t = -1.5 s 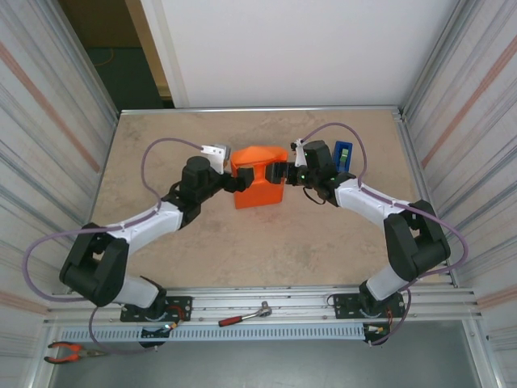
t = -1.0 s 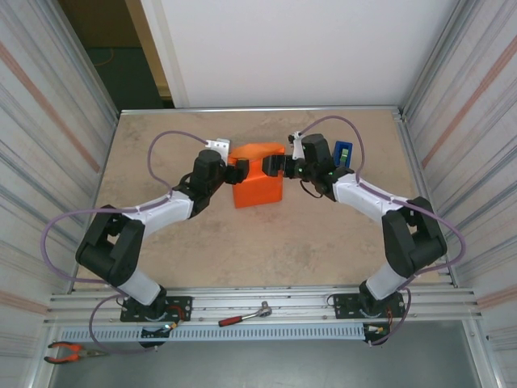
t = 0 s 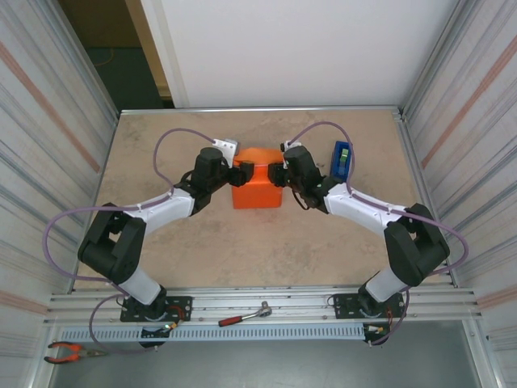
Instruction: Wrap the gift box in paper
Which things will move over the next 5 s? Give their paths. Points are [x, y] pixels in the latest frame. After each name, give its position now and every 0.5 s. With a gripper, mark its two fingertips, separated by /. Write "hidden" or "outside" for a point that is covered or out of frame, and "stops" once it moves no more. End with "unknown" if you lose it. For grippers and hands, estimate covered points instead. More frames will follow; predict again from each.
robot's left gripper: [235, 157]/[252, 162] [234, 157]/[253, 161] [236, 161]/[245, 163] [230, 162]/[249, 164] [221, 165]/[241, 166] [234, 160]/[240, 161] [239, 163]/[240, 163] [235, 166]/[247, 167] [216, 166]/[237, 165] [233, 174]/[242, 173] [218, 167]/[239, 165]
robot's right gripper: [274, 164]/[282, 164] [274, 164]/[282, 164] [269, 167]/[288, 167] [275, 164]/[282, 164] [276, 163]/[282, 164] [276, 163]/[281, 163] [284, 165]/[285, 165] [282, 168]/[283, 168] stops

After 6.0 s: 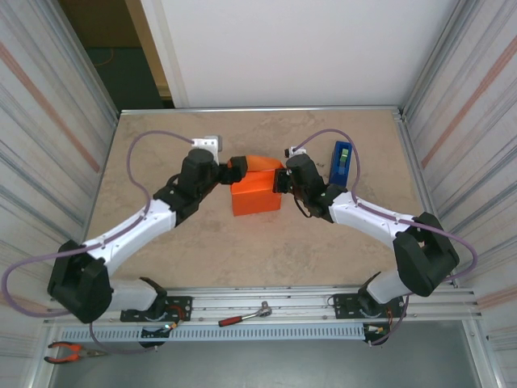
robot's left gripper: [217, 157]/[243, 156] [223, 174]/[248, 175] [225, 170]/[249, 169] [226, 168]/[248, 169] [227, 167]/[249, 169] [227, 166]/[249, 168] [228, 166]/[249, 168] [227, 166]/[249, 168] [203, 157]/[227, 153] [216, 179]/[237, 177] [229, 174]/[241, 172]
robot's right gripper: [280, 169]/[280, 169] [280, 169]/[280, 169] [273, 171]/[297, 172] [297, 158]/[323, 165] [280, 165]/[297, 167] [279, 155]/[288, 155] [273, 158]/[296, 160] [272, 167]/[290, 169] [272, 167]/[288, 170] stops

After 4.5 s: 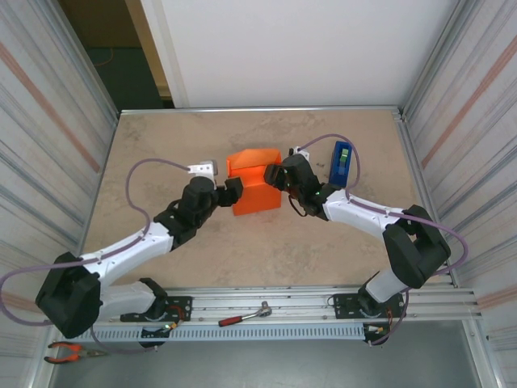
robot's left gripper: [217, 179]/[237, 177] [229, 174]/[242, 172] [232, 169]/[241, 168] [232, 167]/[241, 166] [233, 166]/[241, 166] stops
robot's right gripper: [273, 166]/[288, 171] [272, 167]/[286, 173] [274, 171]/[289, 176] [275, 172]/[294, 175] [279, 168]/[283, 169] [280, 167]/[283, 168] [280, 167]/[288, 168] [303, 159]/[318, 166] [298, 167]/[299, 167] [284, 163]/[285, 163] [292, 161]/[292, 161]

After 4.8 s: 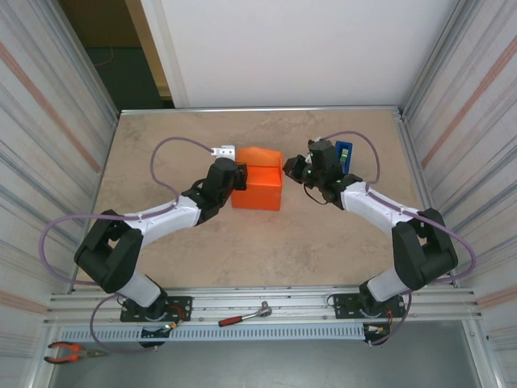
robot's left gripper: [234, 164]/[243, 164] [235, 163]/[243, 163] [235, 163]/[243, 163] [234, 163]/[243, 163] [233, 163]/[242, 163] [233, 163]/[242, 163] [233, 163]/[242, 163] [233, 163]/[242, 163] [228, 162]/[241, 161] [217, 148]/[219, 147] [223, 158]/[224, 158]
robot's right gripper: [288, 162]/[289, 162] [286, 161]/[286, 161] [279, 162]/[280, 163] [271, 164]/[272, 164] [261, 171]/[262, 171] [269, 165]/[270, 165] [277, 157]/[277, 158] [266, 165]/[266, 165] [263, 167]/[263, 167] stops

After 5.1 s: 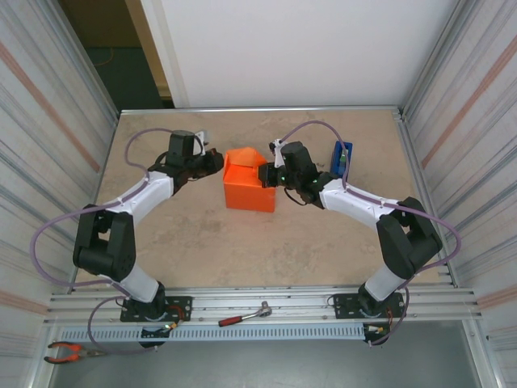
robot's left gripper: [224, 158]/[225, 158] [232, 156]/[232, 156] [243, 166]/[243, 166] [242, 167]/[245, 167] [246, 169]/[249, 170] [245, 169]/[248, 170] [230, 164]/[230, 164] [234, 174]/[234, 174] [237, 159]/[237, 159] [249, 170]/[254, 170] [250, 171]/[256, 171]

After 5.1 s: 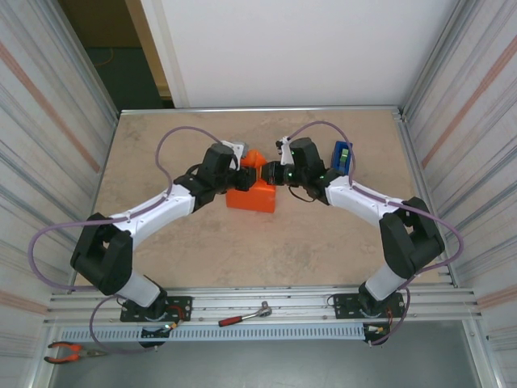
robot's left gripper: [251, 171]/[256, 171] [251, 169]/[256, 170] [251, 169]/[260, 170] [250, 169]/[258, 170] [250, 168]/[257, 170] [250, 167]/[257, 169] [250, 168]/[257, 170] [249, 168]/[256, 170] [249, 168]/[256, 170] [248, 168]/[256, 170] [230, 138]/[239, 138]
robot's right gripper: [262, 168]/[262, 168] [263, 168]/[263, 168] [266, 171]/[267, 171] [266, 170]/[266, 171] [275, 154]/[275, 154] [270, 141]/[270, 141] [251, 157]/[251, 157] [258, 161]/[258, 161] [260, 163]/[260, 163] [262, 168]/[262, 168] [261, 168]/[262, 168]

